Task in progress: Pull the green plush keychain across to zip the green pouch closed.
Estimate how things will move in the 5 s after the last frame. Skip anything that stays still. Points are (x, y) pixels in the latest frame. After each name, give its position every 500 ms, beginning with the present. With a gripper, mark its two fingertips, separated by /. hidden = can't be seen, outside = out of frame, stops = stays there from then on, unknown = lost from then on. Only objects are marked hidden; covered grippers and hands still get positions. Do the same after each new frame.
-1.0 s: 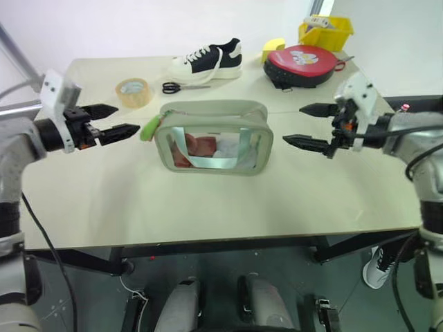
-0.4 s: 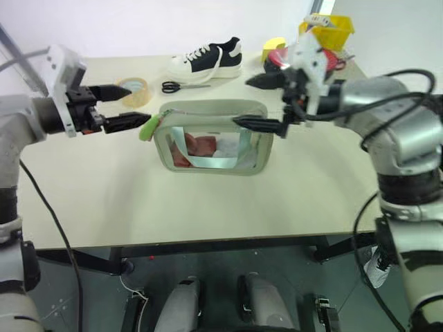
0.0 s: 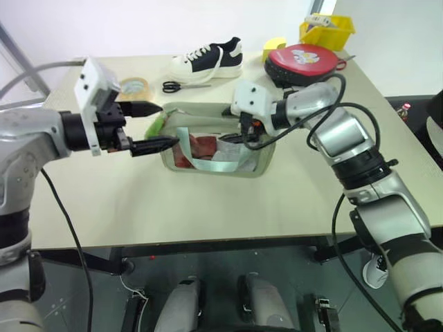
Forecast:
green pouch with clear window: (217, 139) (220, 109) (215, 113) (213, 120) (209, 123) stops
green plush keychain: (155, 127) (163, 66) (166, 91) (159, 98) (155, 102) (153, 103) (154, 103) (155, 103) (155, 101) (155, 88) (166, 79)
left gripper: (163, 109)/(180, 140) (149, 104)/(170, 133) (148, 107)/(169, 133) (151, 107)/(172, 133) (147, 106)/(168, 132) (126, 103)/(149, 122) (132, 103)/(153, 112) (136, 105)/(155, 109) (148, 105)/(159, 107) (153, 90)/(158, 92) (158, 75)/(166, 80)
right gripper: (221, 113)/(218, 138) (227, 84)/(222, 92) (219, 113)/(216, 120) (219, 105)/(216, 113) (223, 104)/(219, 120) (255, 91)/(250, 126) (252, 105)/(248, 120) (250, 111)/(247, 118) stops

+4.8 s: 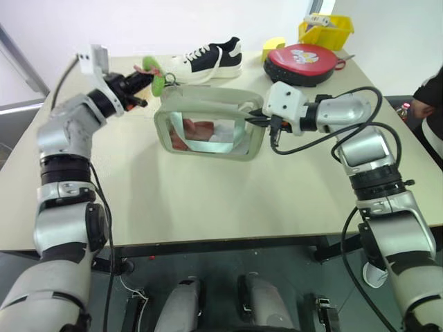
green plush keychain: (154, 75) (185, 86) (198, 90) (198, 90) (197, 90) (193, 93) (190, 93) (190, 91) (214, 75) (267, 91) (283, 125)
left gripper: (150, 74)/(154, 77) (169, 76)/(184, 84) (165, 86)/(183, 99) (158, 104)/(173, 120) (166, 119)/(173, 127) (167, 129)/(170, 132) (166, 131)/(169, 133) (167, 129)/(169, 131) (169, 129)/(172, 131) (173, 128)/(176, 130) (174, 128)/(177, 130)
right gripper: (248, 113)/(244, 120) (248, 113)/(245, 120) (249, 113)/(245, 120) (250, 113)/(246, 120) (250, 113)/(246, 119) (249, 110)/(245, 125) (215, 80)/(207, 112) (189, 76)/(182, 100) (211, 68)/(208, 78) (264, 88)/(262, 93) (279, 124)/(277, 128)

